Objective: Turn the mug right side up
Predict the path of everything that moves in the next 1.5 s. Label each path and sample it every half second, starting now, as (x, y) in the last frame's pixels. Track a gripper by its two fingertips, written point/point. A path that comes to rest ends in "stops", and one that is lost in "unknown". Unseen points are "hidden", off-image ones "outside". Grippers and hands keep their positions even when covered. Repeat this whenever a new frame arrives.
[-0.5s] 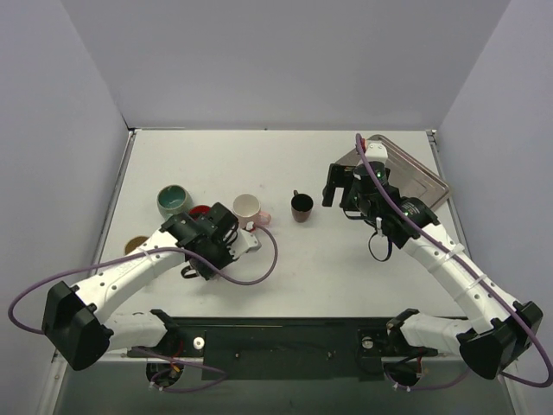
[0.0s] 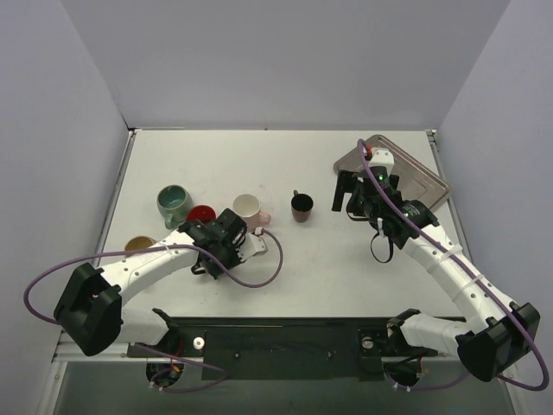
robot's left gripper: (219, 271)/(220, 273) (215, 223)/(232, 247) (144, 218)/(175, 219) (149, 222)/(179, 218)
robot's right gripper: (337, 198)/(368, 200) (350, 204)/(382, 208) (374, 230)/(405, 237) (379, 227)/(410, 235)

